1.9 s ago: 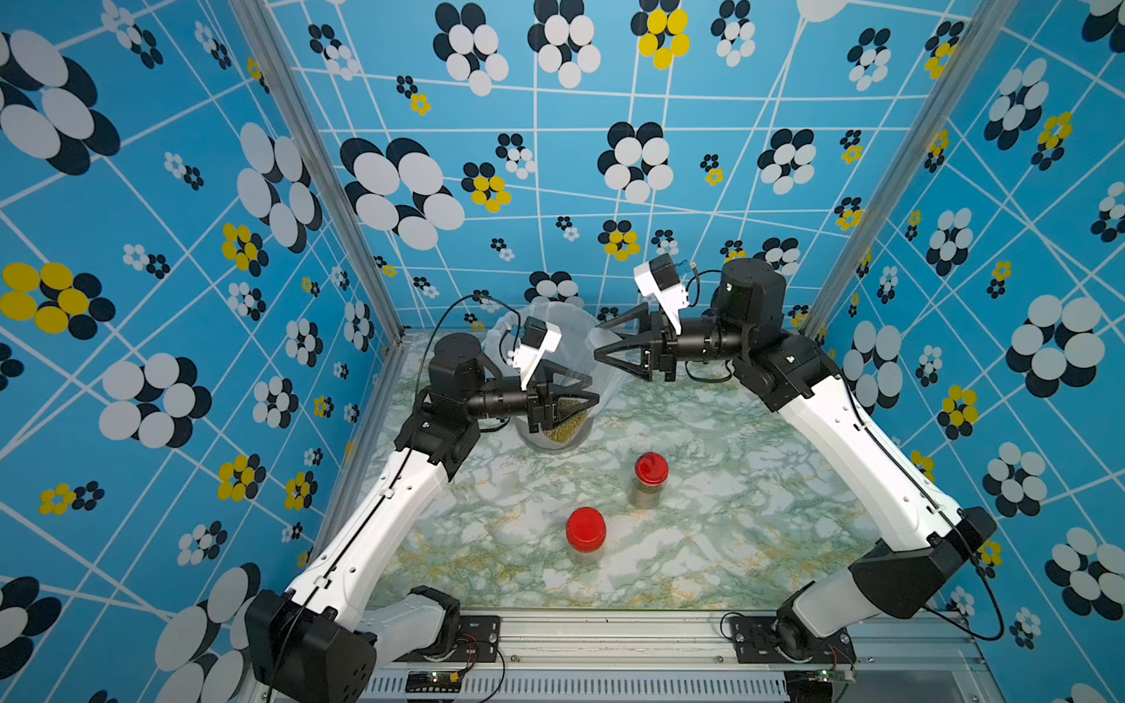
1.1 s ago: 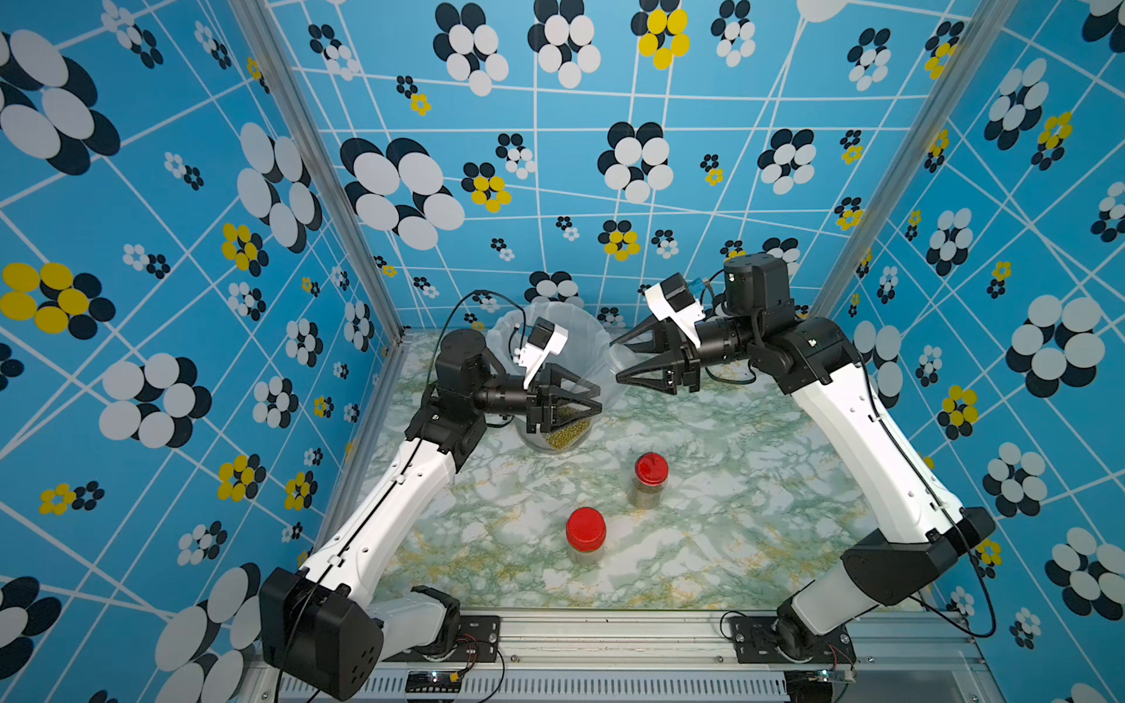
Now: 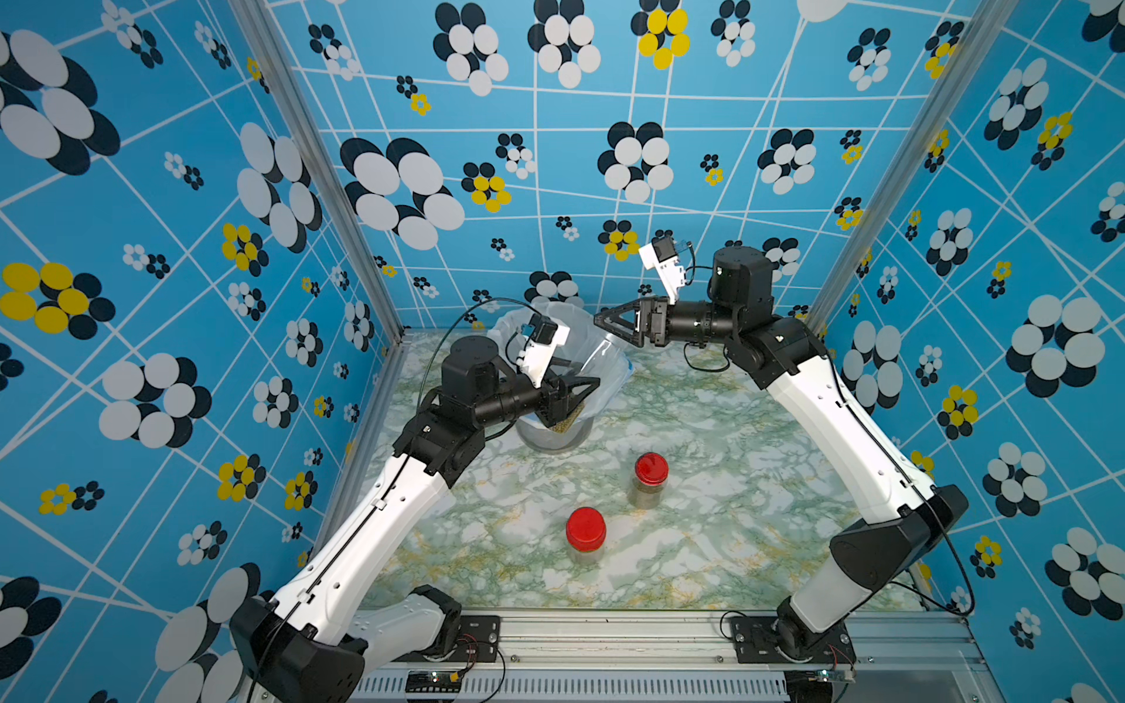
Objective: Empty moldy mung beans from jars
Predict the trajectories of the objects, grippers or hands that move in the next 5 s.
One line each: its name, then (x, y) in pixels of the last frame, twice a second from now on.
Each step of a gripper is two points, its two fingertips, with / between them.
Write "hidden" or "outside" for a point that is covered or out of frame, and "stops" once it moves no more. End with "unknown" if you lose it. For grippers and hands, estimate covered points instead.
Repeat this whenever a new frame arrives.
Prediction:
robot's right gripper: (595, 319)/(610, 315) (594, 320)/(610, 320) (595, 323)/(607, 322) (595, 324)/(604, 324) (594, 323)/(601, 319) (597, 332)/(601, 319) (604, 357)/(605, 335) (609, 353)/(606, 330) (618, 364)/(611, 338) (615, 359)/(610, 335) (602, 357)/(601, 331)

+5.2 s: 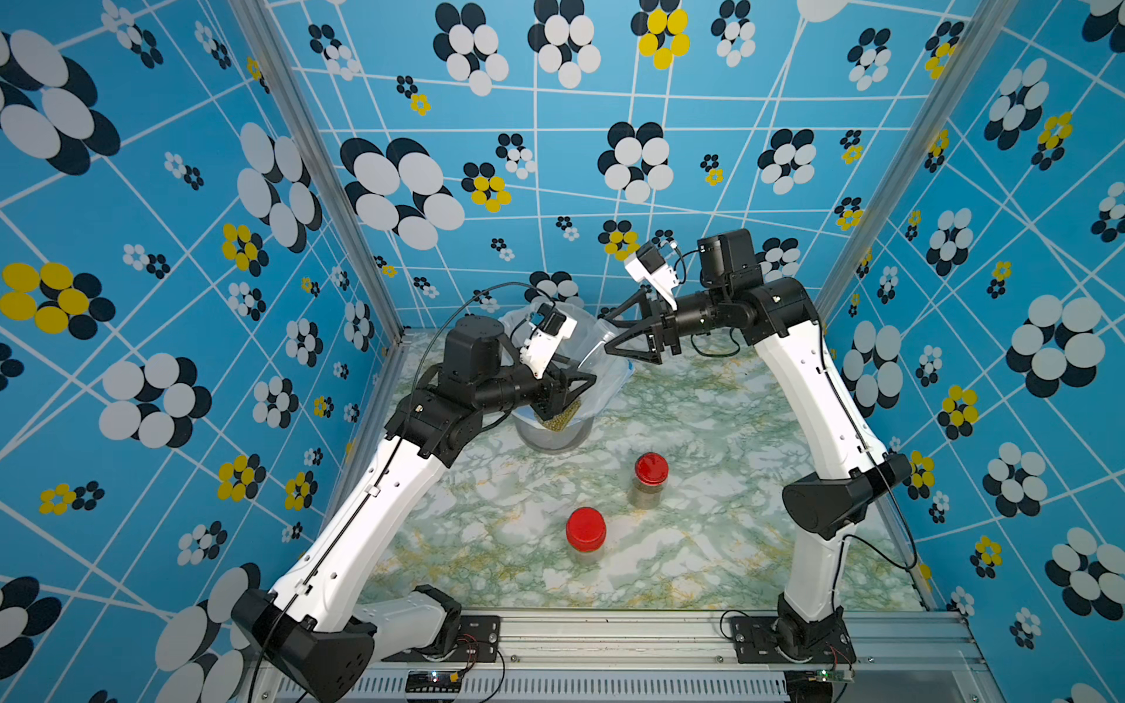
robot's right gripper: (606, 348)/(605, 323) (608, 340)/(606, 322) (610, 340)/(608, 324) (627, 365)/(620, 340) (633, 377)/(628, 349) (624, 352)/(632, 310) (625, 283)/(651, 278) (613, 332)/(639, 336) (624, 329)/(647, 333) (633, 352)/(653, 357) (629, 357)/(646, 362)

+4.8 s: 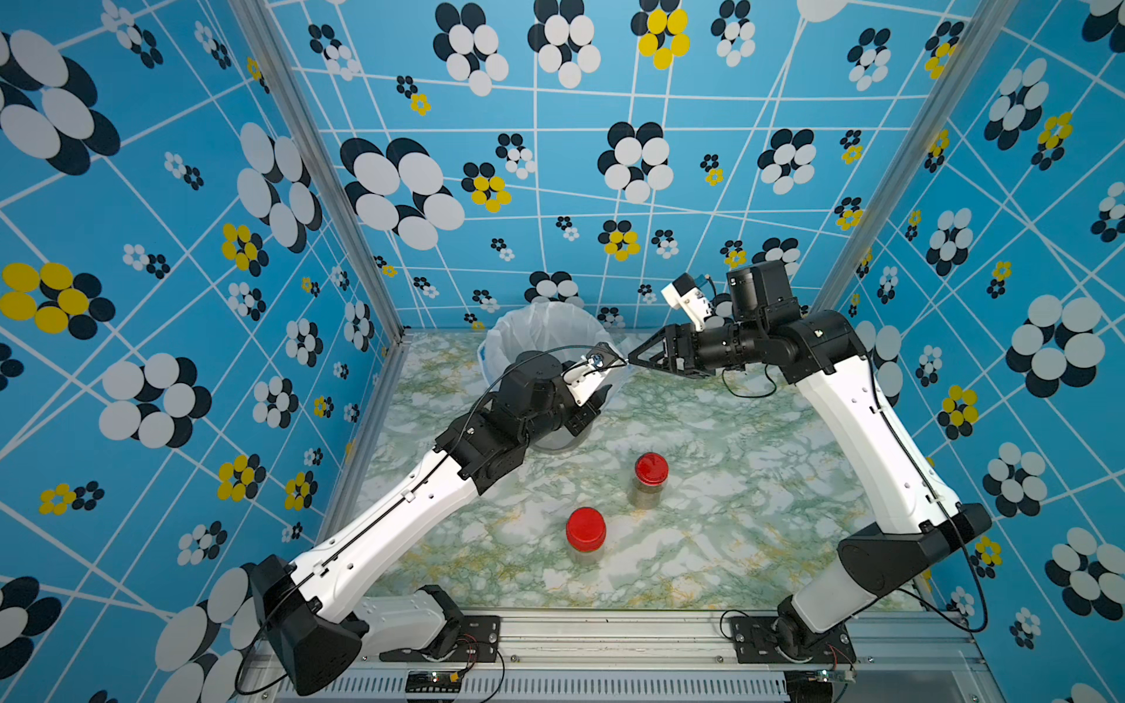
robot's right gripper: (630, 359)/(648, 364) (632, 361)/(640, 364) (629, 352)/(645, 357) (631, 345)/(645, 351) (631, 346)/(645, 351) (635, 347)/(647, 345) (641, 359)/(651, 346) (654, 387)/(663, 360) (647, 338)/(674, 314) (625, 330)/(642, 329) (620, 342)/(634, 340)

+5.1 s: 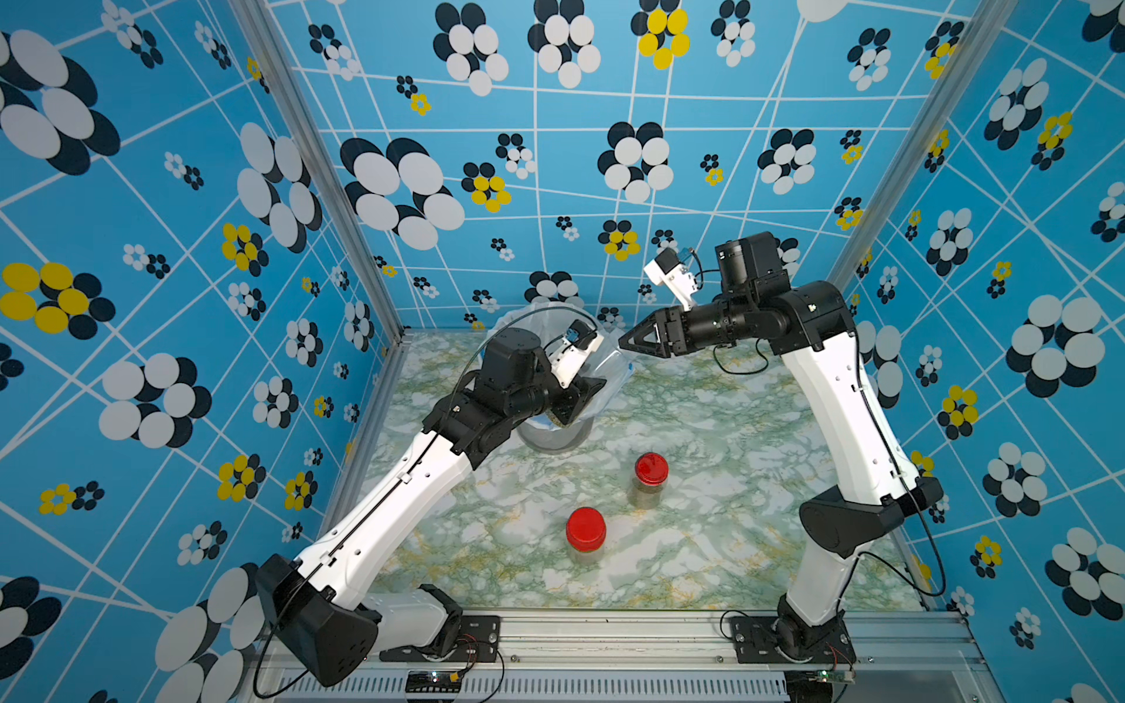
robot's right gripper: (620, 345)/(635, 342) (618, 353)/(636, 351) (621, 352)/(635, 351) (622, 346)/(638, 343) (621, 338)/(636, 338) (622, 342)/(634, 338) (631, 368)/(639, 352) (644, 373)/(657, 345) (630, 324)/(657, 324) (620, 340)/(643, 347) (628, 327)/(647, 335)

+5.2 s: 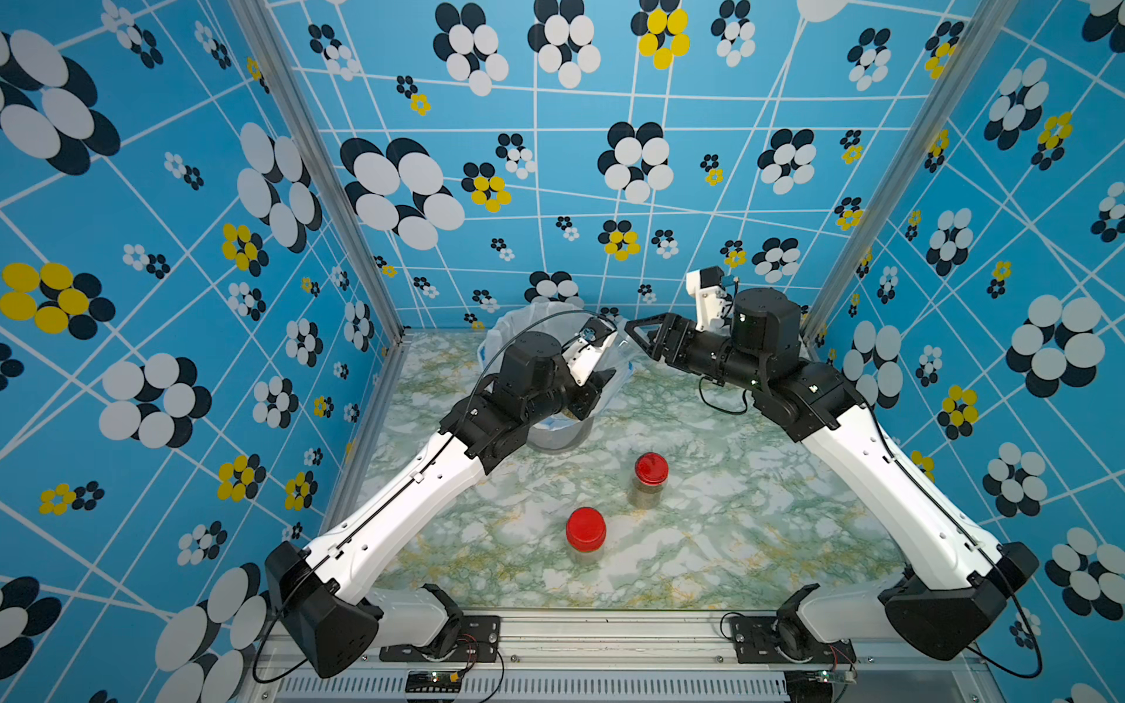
clear jar of mung beans: (598, 366) (598, 365) (592, 368) (583, 366) (575, 359) (571, 357) (569, 357) (567, 356) (558, 353) (542, 347) (530, 344)
robot's left gripper: (598, 358)/(614, 373) (598, 358)/(614, 372) (592, 360)/(608, 374) (576, 350)/(592, 363) (572, 347)/(588, 360) (570, 344)/(587, 357) (570, 343)/(587, 357) (568, 347)/(585, 360) (561, 347)/(578, 358) (540, 333)/(559, 342) (528, 326)/(548, 335)
robot's right gripper: (626, 326)/(647, 336) (624, 328)/(640, 335) (620, 332)/(636, 335) (625, 335)/(637, 329) (674, 349)/(697, 346) (696, 415)/(721, 419) (698, 434)/(722, 442) (693, 428)/(732, 442) (708, 416)/(751, 432) (706, 412)/(748, 425) (702, 415)/(744, 425)

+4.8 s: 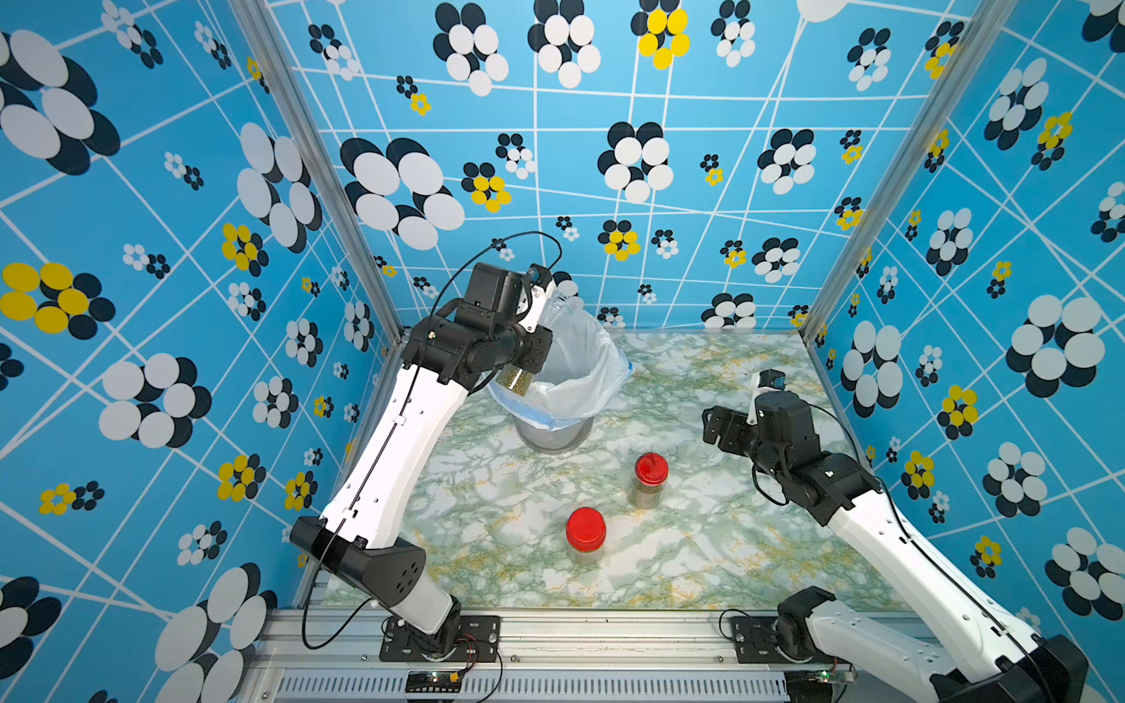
clear jar of mung beans: (533, 343) (527, 346) (530, 350) (536, 351) (529, 350) (526, 346) (532, 340) (537, 337) (548, 329) stops
robot's left gripper: (531, 336)/(550, 344) (525, 338)/(544, 347) (523, 340)/(541, 352) (524, 333)/(537, 348) (516, 333)/(526, 351) (525, 326)/(528, 346) (529, 330)/(531, 350) stops
robot's right gripper: (705, 413)/(746, 424) (701, 420)/(742, 429) (697, 426)/(739, 434) (696, 427)/(736, 434) (695, 429)/(735, 437) stops

